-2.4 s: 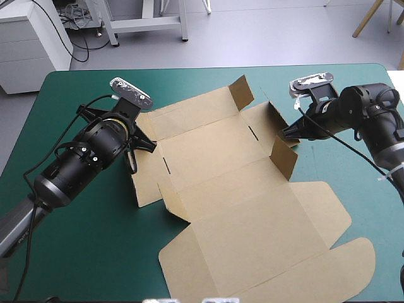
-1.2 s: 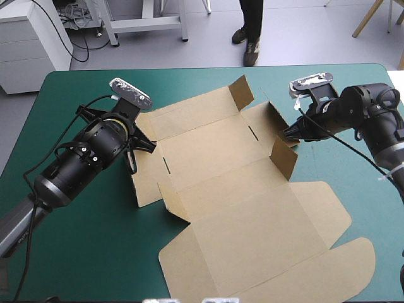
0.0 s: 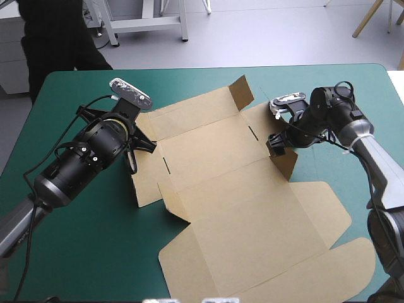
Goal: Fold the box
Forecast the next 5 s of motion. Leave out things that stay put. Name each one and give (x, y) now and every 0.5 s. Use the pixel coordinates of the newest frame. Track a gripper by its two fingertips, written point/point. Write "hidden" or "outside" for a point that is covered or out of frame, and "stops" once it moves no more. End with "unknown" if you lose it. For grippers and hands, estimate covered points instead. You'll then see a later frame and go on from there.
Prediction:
brown cardboard box: (243, 199) (243, 199) (245, 197) (240, 194) (231, 192) (215, 197) (219, 201) (226, 203) stops
left gripper: (134, 143)/(138, 145) (134, 143)/(138, 145) (134, 143)/(138, 145) (118, 150)/(122, 152) (90, 163)/(95, 164) (80, 171)/(85, 172) (80, 172)/(84, 173) (79, 171)/(83, 173) stops
right gripper: (276, 156)/(297, 148) (276, 161)/(289, 156) (277, 159)/(284, 156) (270, 151)/(274, 148) (256, 141)/(259, 138) (231, 141)/(232, 137) (222, 143)/(223, 139) (222, 142)/(222, 137) (222, 136)/(224, 123) (242, 137)/(255, 119) (279, 137)/(299, 123)

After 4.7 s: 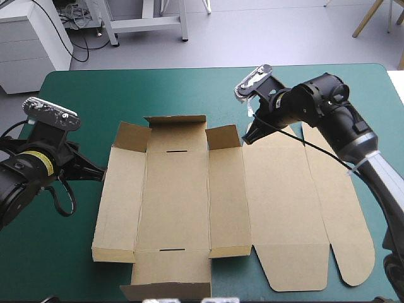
left gripper: (78, 170)/(82, 171) (78, 170)/(82, 171) (107, 157)/(111, 159) (85, 145)/(89, 147) (71, 143)/(65, 149) (69, 145)/(47, 157) (91, 165)/(66, 179) (118, 190)/(94, 203) (137, 205)/(113, 217) (137, 210)/(121, 216) (132, 213)/(128, 215)
right gripper: (251, 138)/(267, 118) (293, 137)/(315, 126) (322, 164)/(346, 158) (328, 173)/(352, 168) stops

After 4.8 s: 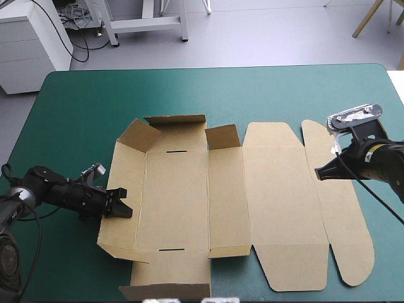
brown cardboard box: (230, 203) (232, 208) (261, 177) (254, 199) (237, 211) (224, 217) stops
left gripper: (132, 214)/(126, 216) (133, 212)/(129, 214) (155, 142)/(152, 144) (183, 136)/(181, 134) (194, 139)/(193, 136) (198, 150)/(198, 147) (198, 154)/(198, 151) stops
right gripper: (327, 173)/(351, 168) (327, 173)/(351, 168) (348, 176)/(372, 173) (348, 176)/(373, 173) (348, 176)/(373, 173) (350, 167)/(375, 164) (326, 125)/(352, 119) (302, 100)/(322, 96) (295, 105)/(305, 103) (293, 108)/(313, 107) (289, 118)/(324, 117)

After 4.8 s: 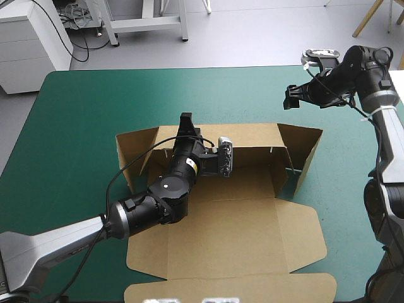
left gripper: (197, 155)/(196, 151) (197, 155)/(196, 151) (197, 155)/(196, 151) (197, 155)/(196, 151) (197, 155)/(196, 151) (198, 154)/(197, 151) (198, 154)/(197, 151) (198, 154)/(198, 150) (200, 168)/(201, 139) (199, 183)/(200, 135) (200, 207)/(203, 156)
right gripper: (286, 109)/(321, 107) (294, 130)/(328, 128) (301, 151)/(336, 149) (297, 170)/(317, 162) (285, 175)/(301, 189) (277, 173)/(293, 175) (269, 171)/(285, 161) (272, 164)/(283, 157) (274, 162)/(280, 158) stops

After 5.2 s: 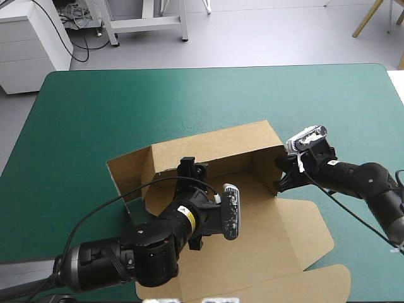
brown cardboard box: (227, 220) (227, 220) (228, 219) (240, 212) (250, 200) (252, 194) (249, 196) (249, 196) (249, 196) (255, 196) (264, 195)
left gripper: (201, 217)/(205, 167) (172, 178)/(160, 137) (143, 140)/(115, 108) (97, 124)/(72, 107) (71, 114)/(49, 106) (72, 114)/(49, 106) (70, 116)/(48, 107) (69, 118)/(47, 109) (71, 118)/(49, 109) (68, 117)/(46, 109) (63, 116)/(42, 109)
right gripper: (275, 162)/(280, 158) (276, 161)/(281, 158) (277, 161)/(282, 158) (289, 159)/(295, 157) (293, 138)/(299, 137) (283, 118)/(299, 115) (289, 111)/(318, 107) (305, 103)/(334, 98) (285, 125)/(313, 121) (286, 131)/(307, 128) (296, 129)/(308, 127)

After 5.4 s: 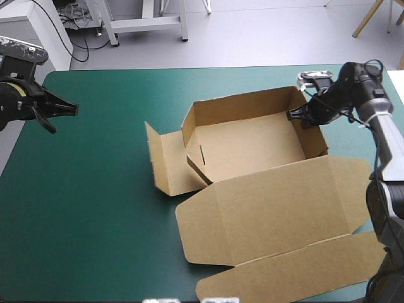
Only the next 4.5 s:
brown cardboard box: (271, 194) (285, 170) (283, 161) (272, 161) (260, 160) (252, 161) (248, 158) (243, 147) (237, 133) (229, 123)
left gripper: (59, 116)/(39, 109) (58, 138)/(48, 135) (76, 159)/(72, 158) (102, 154)/(99, 151) (128, 148)/(126, 145) (149, 136)/(146, 131) (161, 124)/(155, 119) (173, 117)/(160, 108) (189, 103)/(164, 94) (182, 82)/(159, 81)
right gripper: (303, 128)/(308, 126) (341, 107)/(346, 106) (352, 99)/(358, 99) (342, 99)/(347, 98) (331, 98)/(337, 97) (311, 96)/(316, 95) (293, 93)/(298, 92) (291, 87)/(296, 86) (290, 80)/(295, 79) (288, 75)/(294, 75)

